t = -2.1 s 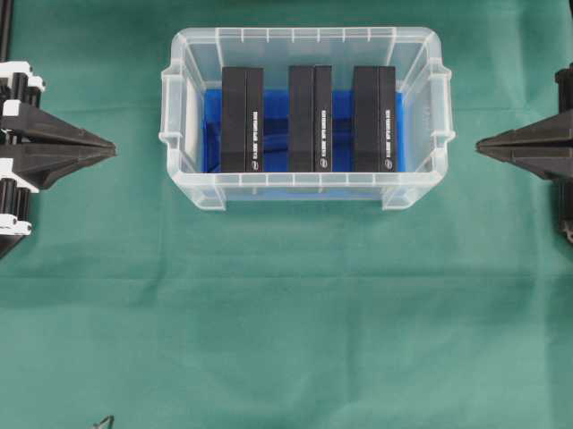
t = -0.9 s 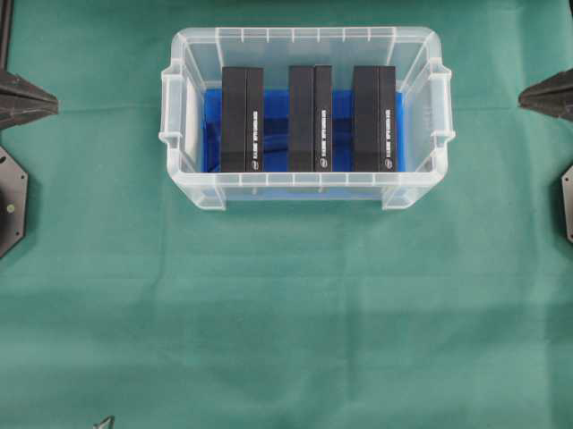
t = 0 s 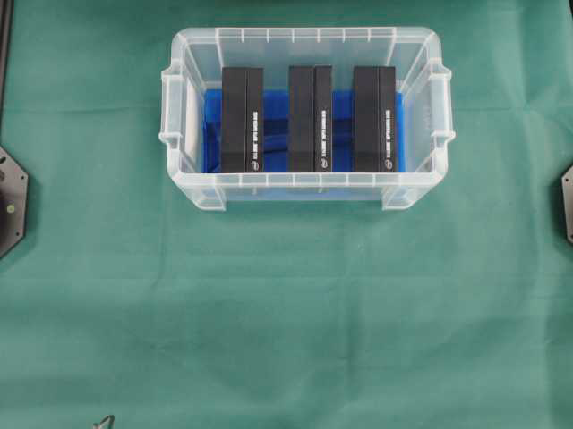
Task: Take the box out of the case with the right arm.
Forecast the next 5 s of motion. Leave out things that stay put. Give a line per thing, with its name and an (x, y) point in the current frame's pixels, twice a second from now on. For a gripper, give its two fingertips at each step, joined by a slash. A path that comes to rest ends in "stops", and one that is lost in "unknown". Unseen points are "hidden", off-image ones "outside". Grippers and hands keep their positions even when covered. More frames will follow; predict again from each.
right gripper: outside outside outside outside outside outside outside outside (438, 82)/(503, 72) (292, 90)/(388, 78) (269, 91)/(367, 78)

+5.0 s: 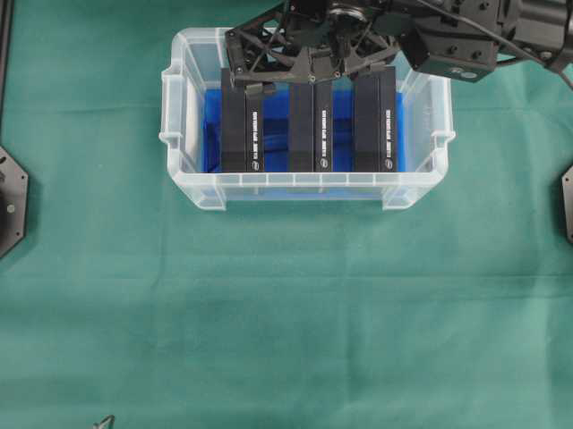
right gripper: (269, 91)/(367, 78) (269, 91)/(367, 78) (272, 92)/(365, 79) (274, 93)/(364, 80) (275, 96)/(364, 83) (277, 104)/(362, 92) (279, 112)/(360, 101) (278, 123)/(356, 113) (277, 135)/(351, 126) (278, 143)/(348, 136) (283, 143)/(343, 137)

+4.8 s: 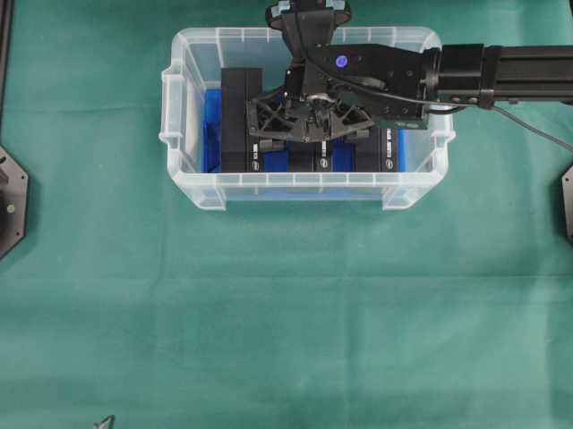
black rectangular box: (310, 120) (311, 119) (315, 96) (323, 65) (324, 66) (326, 67) (326, 67) (326, 68) (326, 69) stops
right gripper: (279, 144)/(347, 137) (288, 142)/(337, 137) (291, 114)/(341, 109) (296, 76)/(351, 72) (296, 79)/(353, 74) (296, 81)/(355, 77) (296, 82)/(355, 77) (296, 82)/(355, 78) (297, 83)/(356, 78) stops

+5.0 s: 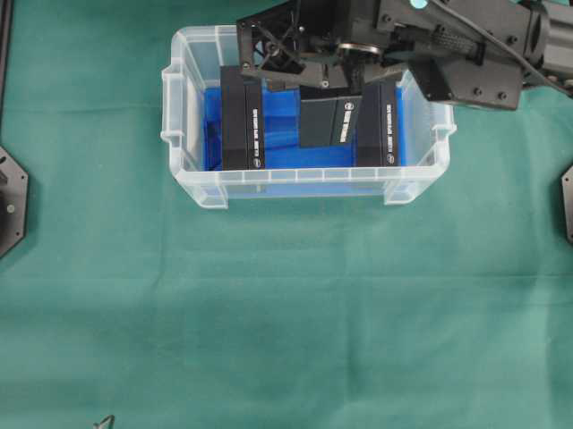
black rectangular box: (329, 72) (330, 122) (334, 176) (339, 234) (336, 266) (329, 282) (324, 292) (323, 296) stops
right gripper: (299, 86)/(358, 81) (301, 137)/(360, 133) (305, 187)/(363, 183) (310, 236)/(369, 233) (308, 263)/(365, 260) (302, 275)/(355, 273) (300, 285)/(349, 283) (300, 289)/(348, 287) (292, 288)/(358, 289) (293, 279)/(368, 282) (295, 269)/(379, 272)

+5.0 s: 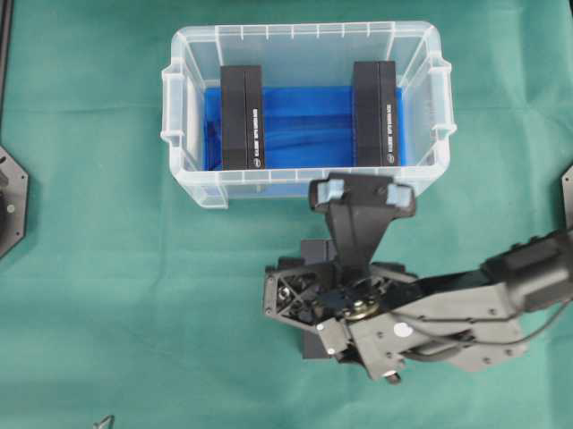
right gripper: (295, 270)/(377, 273) (308, 249)/(406, 253) (326, 243)/(434, 245) (407, 248)/(517, 248) (517, 235)/(570, 235) (547, 172)/(571, 167) (537, 105)/(571, 94) (542, 84)/(571, 73) (527, 90)/(571, 78) (375, 90)/(464, 77) (249, 95)/(338, 82)

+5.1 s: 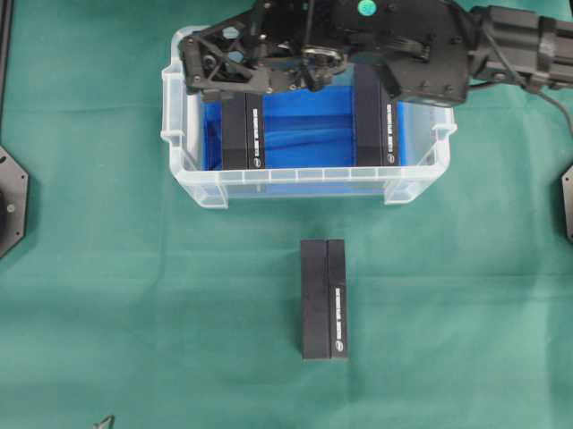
right gripper: (224, 97)/(310, 83) (220, 99)/(304, 85) (218, 100)/(301, 86) (218, 100)/(301, 86) (217, 101)/(300, 87) (215, 107)/(296, 93) (213, 113)/(293, 99) (213, 130)/(287, 116) (215, 142)/(282, 129) (218, 143)/(277, 132) (220, 144)/(273, 135)

